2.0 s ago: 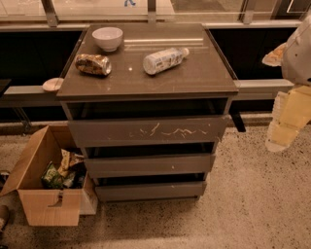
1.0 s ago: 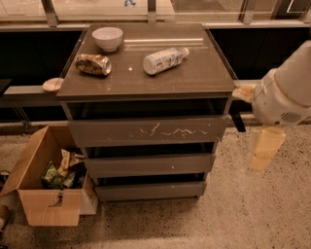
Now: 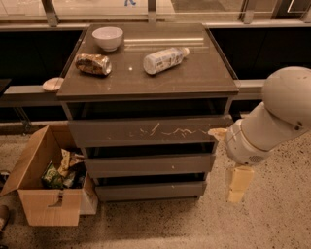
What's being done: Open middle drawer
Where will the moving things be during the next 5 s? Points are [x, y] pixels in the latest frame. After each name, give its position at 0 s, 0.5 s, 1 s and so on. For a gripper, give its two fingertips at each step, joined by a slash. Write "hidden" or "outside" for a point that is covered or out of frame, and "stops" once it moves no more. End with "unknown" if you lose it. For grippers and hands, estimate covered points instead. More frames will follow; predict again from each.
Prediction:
robot gripper: [208, 132]/[234, 201] [202, 143]/[229, 209] [198, 161]/[224, 219] [195, 171]/[218, 223] [191, 173]/[213, 222] [186, 167]/[207, 215] [179, 157]/[196, 203] [180, 154]/[196, 200] [181, 148]/[196, 191] [181, 144]/[195, 185] [183, 148]/[193, 185]

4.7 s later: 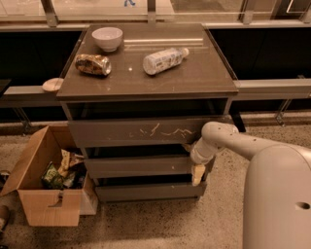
grey middle drawer: [150, 164] [150, 164] [150, 165] [150, 166] [150, 170] stops
robot gripper: [182, 144]/[195, 185] [184, 149]/[192, 185] [184, 151]/[189, 178] [185, 153]/[187, 171] [186, 160]/[188, 175] [186, 160]/[187, 175] [185, 160]/[189, 180] [185, 159]/[193, 188] [186, 157]/[199, 199] [186, 161]/[195, 195] [185, 164]/[191, 191]

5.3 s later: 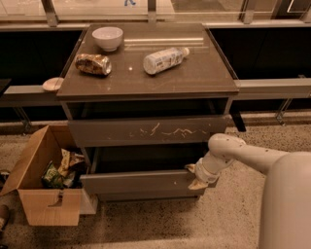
grey middle drawer: [150, 172] [150, 174] [150, 175] [150, 176] [150, 177] [150, 177] [150, 177] [150, 177] [150, 179] [151, 183] [151, 184]
robot gripper: [185, 166]/[189, 188] [187, 174]/[190, 188] [187, 178]/[192, 189] [187, 179]/[192, 192] [188, 180]/[193, 195] [188, 166]/[205, 207] [188, 171]/[207, 213] [189, 178]/[207, 217] [191, 184]/[201, 211] [192, 193]/[198, 210] [193, 196]/[199, 211]

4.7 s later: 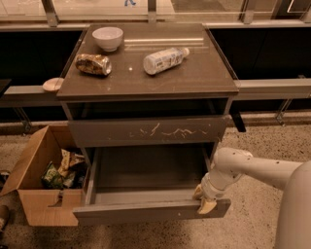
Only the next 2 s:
robot gripper: [193, 197]/[199, 213] [193, 195]/[199, 210] [195, 189]/[204, 212] [196, 181]/[213, 216] [198, 174]/[221, 221]

